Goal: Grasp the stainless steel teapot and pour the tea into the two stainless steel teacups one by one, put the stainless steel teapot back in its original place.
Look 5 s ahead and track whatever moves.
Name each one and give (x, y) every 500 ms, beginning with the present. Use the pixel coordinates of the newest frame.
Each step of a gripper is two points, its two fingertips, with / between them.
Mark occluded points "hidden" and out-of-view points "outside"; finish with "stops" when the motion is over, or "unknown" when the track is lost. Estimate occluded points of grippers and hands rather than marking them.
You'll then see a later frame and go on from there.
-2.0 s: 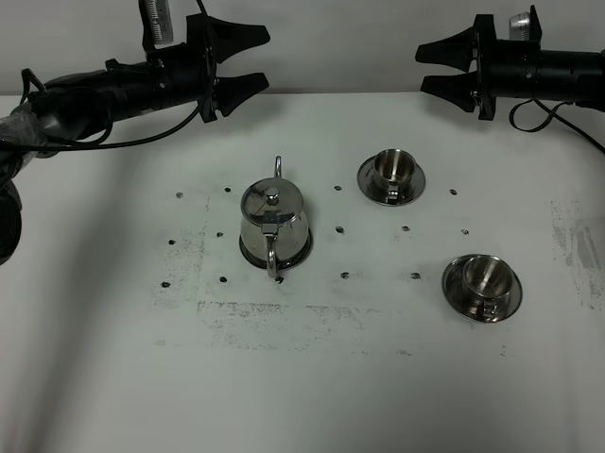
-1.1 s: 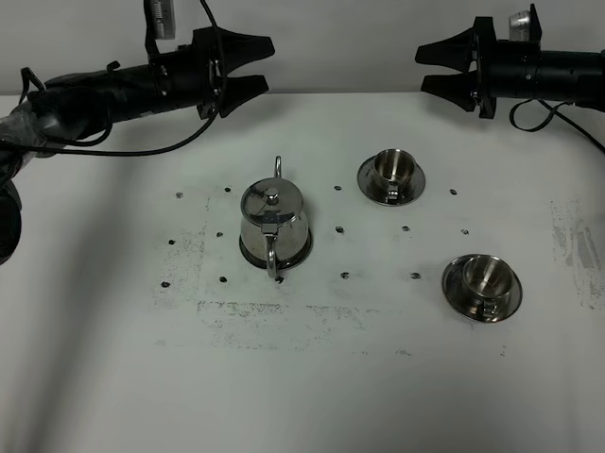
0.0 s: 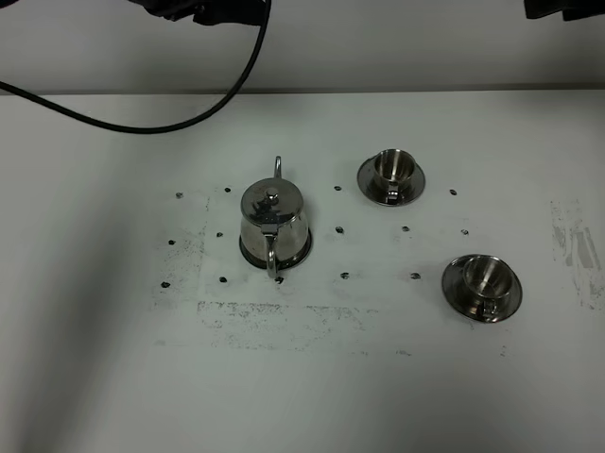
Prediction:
left gripper: (266, 13)/(216, 17) (253, 88)/(206, 99) (254, 108)/(209, 133) (250, 127)/(208, 161) (231, 142)/(197, 177) (235, 142)/(202, 178) (256, 150)/(223, 189) (263, 158)/(229, 198) (282, 190)/(248, 231) (331, 253)/(298, 295) (347, 264)/(318, 302)
right gripper: (527, 10)/(563, 15) (585, 25)/(603, 30) outside outside outside outside outside outside outside outside outside

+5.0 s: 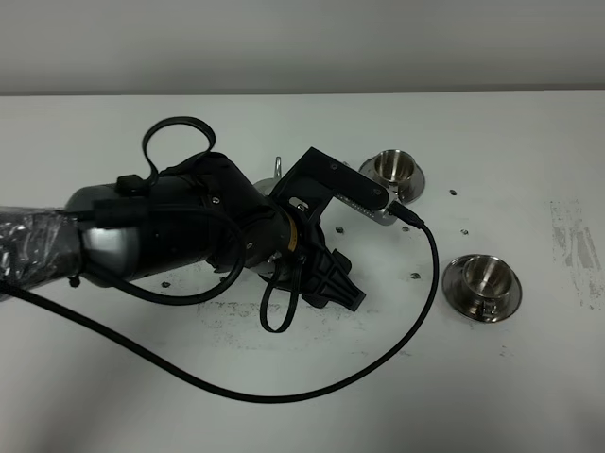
left gripper: (347, 264)/(318, 302) (333, 266)/(305, 302) (304, 284)/(271, 313) (283, 281)/(247, 306) (259, 269)/(221, 295) (231, 238)/(189, 268) (225, 223)/(184, 250) (242, 223)/(209, 247) (250, 227)/(224, 248) (251, 229)/(228, 249) (243, 233)/(235, 244)

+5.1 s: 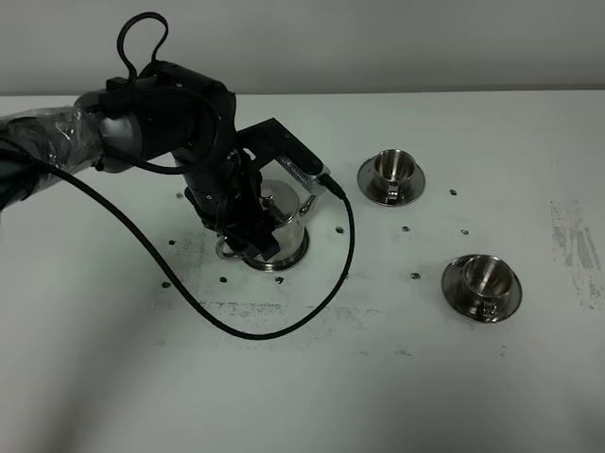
stainless steel teapot: (272, 225) (277, 218) (282, 211) (296, 190) (365, 179) (405, 196) (407, 201) (414, 206) (421, 210) (431, 204) (435, 197)
left gripper: (242, 233)/(236, 243) (241, 233)/(243, 240) (244, 226)/(246, 233) (253, 205)/(256, 212) (319, 186)/(320, 193) (360, 188)/(359, 196) (366, 183)/(363, 190) (375, 181)/(372, 189) (384, 180)/(380, 188) (402, 168)/(397, 175) (411, 158)/(406, 164)

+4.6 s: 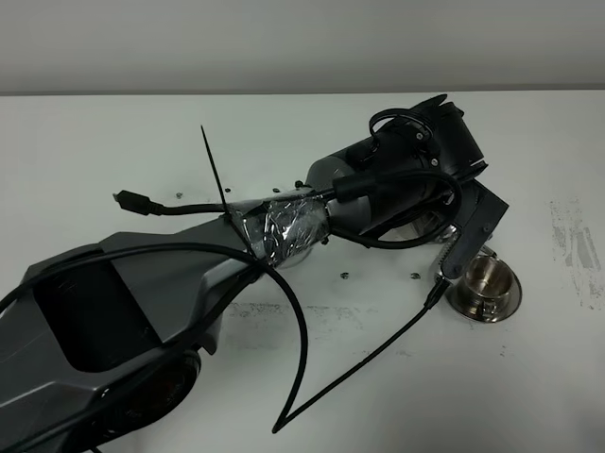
stainless steel teapot: (433, 202) (436, 195) (441, 192) (442, 190) (441, 191) (443, 193) (447, 199) (448, 204) (438, 209) (430, 218) (416, 266)
left gripper: (406, 164)/(402, 171) (413, 156)/(408, 162) (421, 152)/(416, 158) (425, 151)/(419, 156) (426, 151)/(421, 157) (429, 153)/(423, 159) (433, 158)/(428, 164) (430, 163)/(425, 169) (407, 173)/(403, 180) (387, 193)/(384, 201) (368, 249)/(366, 257)

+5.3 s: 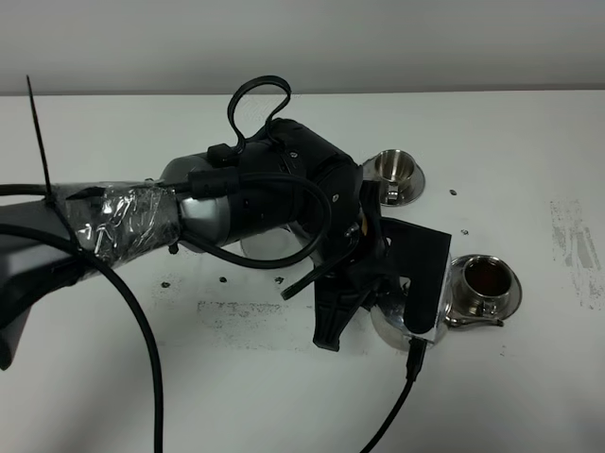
stainless steel teapot: (406, 303) (398, 316) (389, 214) (359, 178) (330, 143) (325, 128) (335, 122) (341, 110) stops
left gripper: (357, 291)/(356, 299) (353, 304)/(352, 313) (340, 205)/(339, 213) (317, 166)/(316, 174) (295, 127)/(293, 134) (294, 106)/(292, 112) (308, 95)/(305, 100) (321, 78)/(317, 83) (326, 77)/(322, 81) (331, 75)/(327, 80) (332, 73)/(328, 78)

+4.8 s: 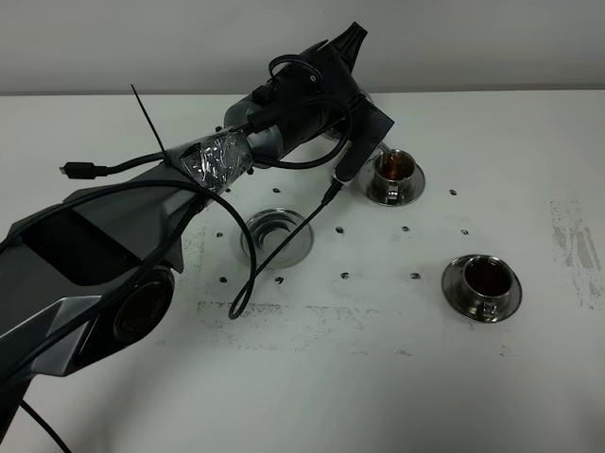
stainless steel teapot: (344, 107) (343, 105) (344, 104) (344, 103) (345, 103) (345, 103) (344, 109) (338, 101) (344, 130) (354, 169) (365, 202)
left gripper: (332, 74)/(328, 78) (332, 72)/(328, 76) (333, 71)/(329, 76) (334, 70)/(330, 75) (334, 70)/(330, 75) (335, 70)/(331, 75) (327, 76)/(324, 80) (305, 80)/(303, 86) (305, 124)/(305, 130) (312, 178)/(314, 185) (327, 222)/(331, 228)

